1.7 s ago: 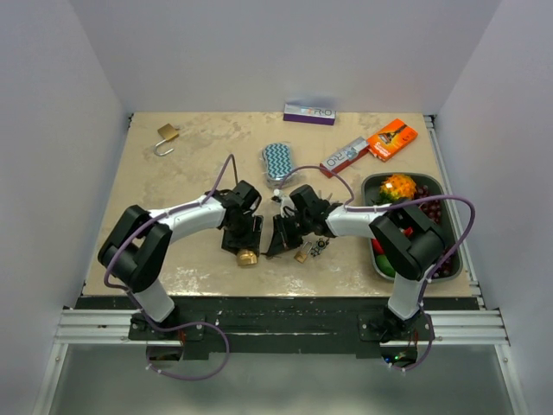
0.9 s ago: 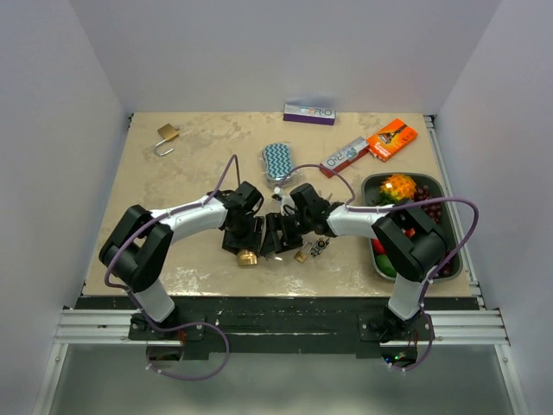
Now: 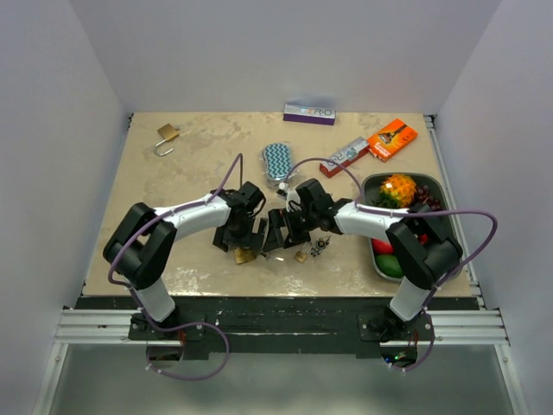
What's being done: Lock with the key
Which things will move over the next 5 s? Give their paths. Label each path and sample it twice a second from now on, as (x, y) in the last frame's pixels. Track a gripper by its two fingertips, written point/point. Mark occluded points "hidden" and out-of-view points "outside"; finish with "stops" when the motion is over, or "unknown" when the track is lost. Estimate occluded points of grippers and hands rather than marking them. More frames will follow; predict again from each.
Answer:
large brass padlock: (167, 138) (167, 138) (167, 138) (167, 138) (167, 142) (171, 158) (180, 184) (185, 197) (188, 208) stops
single small silver key: (177, 128) (177, 128) (177, 128) (177, 128) (177, 131) (181, 147) (196, 180) (202, 191) stops
robot's left gripper: (227, 250)/(255, 255) (203, 176)/(231, 174) (142, 119)/(166, 123) (145, 138)/(159, 139) (152, 145)/(158, 145) (159, 171)/(160, 171) (168, 180)/(168, 180) (174, 202)/(174, 202) (166, 208)/(179, 216) (173, 192)/(190, 208) (180, 193)/(194, 208)
robot's right gripper: (264, 250)/(283, 246) (267, 231)/(285, 218) (274, 216)/(293, 202) (274, 220)/(293, 207) (275, 221)/(293, 209) (279, 222)/(297, 208) (273, 208)/(290, 192) (264, 199)/(279, 182) stops

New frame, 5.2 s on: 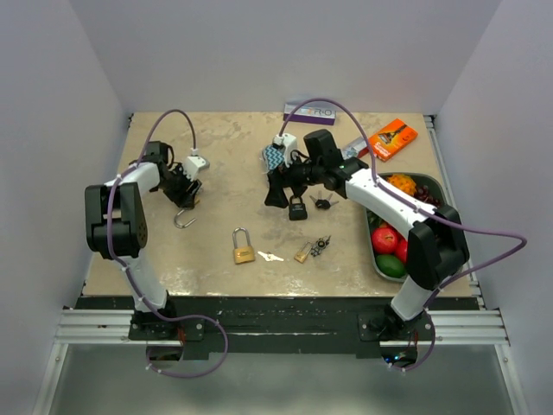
large brass padlock: (187, 206) (189, 205) (211, 201) (246, 225) (258, 237) (266, 249) (267, 250) (268, 233) stops
single small silver key: (200, 191) (204, 191) (225, 186) (263, 210) hidden hidden hidden hidden hidden hidden hidden
robot's left gripper: (182, 195)/(192, 205) (184, 188)/(194, 200) (212, 187)/(219, 200) (252, 214)/(254, 229) (264, 227)/(265, 239) (276, 237)/(274, 250) (279, 241)/(277, 253) (246, 209)/(246, 223) (238, 215)/(240, 231) (250, 227)/(247, 244) (256, 237)/(256, 246)
robot's right gripper: (266, 202)/(281, 185) (271, 199)/(286, 178) (274, 202)/(282, 171) (278, 242)/(274, 205) (272, 243)/(267, 220) (270, 248)/(265, 233) (268, 249)/(266, 243) (266, 231)/(266, 224) (274, 237)/(275, 231) stops

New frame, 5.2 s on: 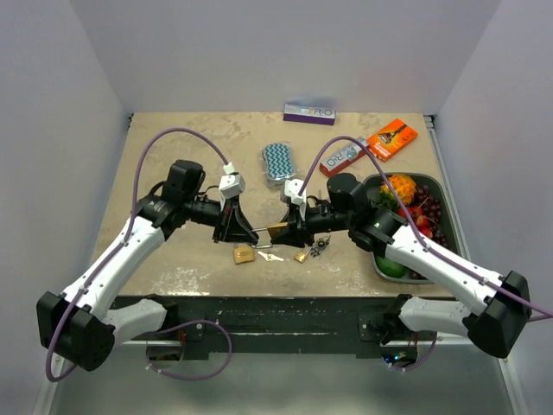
large brass padlock: (271, 233) (269, 224) (266, 217) (268, 219) (268, 217) (270, 213) (270, 210) (258, 207) (242, 207) (241, 217) (242, 220)
single small silver key: hidden hidden hidden hidden hidden hidden hidden hidden (260, 207) (260, 219) (260, 222)
robot's left gripper: (257, 238)/(257, 238) (253, 224)/(253, 225) (249, 215)/(249, 216) (253, 219)/(254, 220) (252, 216)/(253, 217) (261, 214)/(261, 215) (265, 208)/(266, 209) (245, 200)/(245, 201) (230, 204)/(230, 206) (230, 214)/(230, 215) (230, 216)/(230, 218)
robot's right gripper: (271, 239)/(271, 234) (267, 231)/(268, 226) (262, 226)/(263, 221) (264, 227)/(265, 222) (264, 228)/(264, 224) (263, 225)/(264, 221) (261, 222)/(262, 219) (262, 229)/(265, 213) (274, 214)/(278, 194) (265, 230)/(265, 216) (263, 230)/(262, 221)

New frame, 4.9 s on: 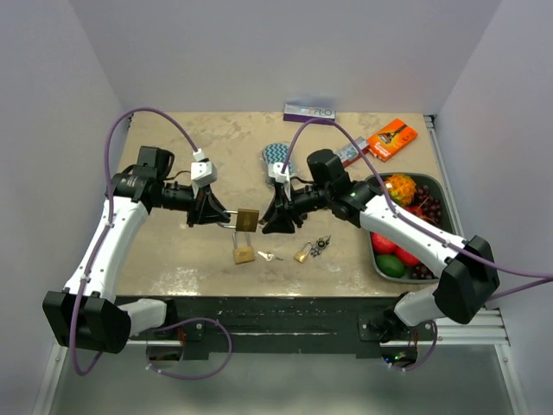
large brass padlock: (242, 220) (242, 221) (237, 220) (221, 230) (195, 218) (179, 210) (182, 212) (183, 216) (189, 223) (201, 230) (205, 230)
single small silver key: (260, 222) (260, 223) (265, 221) (272, 225) (255, 234) (225, 255) (221, 256) (218, 258) stops
robot's left gripper: (230, 216)/(230, 218) (230, 217)/(230, 218) (228, 214)/(228, 215) (215, 219)/(215, 220) (194, 227)/(194, 229) (170, 209)/(171, 210) (174, 210)/(174, 210) (175, 213)/(175, 214) (179, 221)/(179, 222) (193, 228)/(194, 229) (197, 227)/(198, 229)
robot's right gripper: (263, 231)/(262, 221) (263, 225)/(263, 225) (274, 221)/(274, 221) (281, 227)/(281, 226) (271, 228)/(271, 228) (230, 255)/(230, 254) (227, 258)/(227, 258) (219, 261)/(225, 255) (211, 246)/(220, 222) (214, 242)/(215, 214) (215, 240)/(215, 222)

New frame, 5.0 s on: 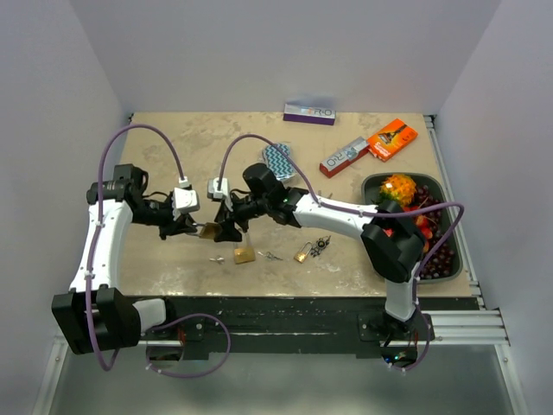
large brass padlock: (205, 230) (207, 225) (217, 203) (211, 204) (206, 206) (200, 210) (192, 223) (190, 242) (193, 246) stops
robot's left gripper: (197, 227)/(198, 229) (190, 207)/(196, 224) (167, 210)/(180, 206) (177, 200)/(194, 189) (190, 206)/(207, 190) (200, 211)/(213, 197) (187, 226)/(204, 214) (182, 248)/(204, 244) (184, 247)/(206, 246) (182, 247)/(204, 247) (177, 215)/(206, 218)
robot's right gripper: (214, 240)/(214, 222) (214, 234)/(214, 230) (224, 206)/(227, 204) (212, 211)/(215, 210) (207, 211)/(210, 210) (202, 213)/(205, 212) (196, 215)/(215, 207) (230, 201)/(251, 193) (233, 200)/(254, 193) (238, 196)/(259, 189) (264, 177)/(286, 170)

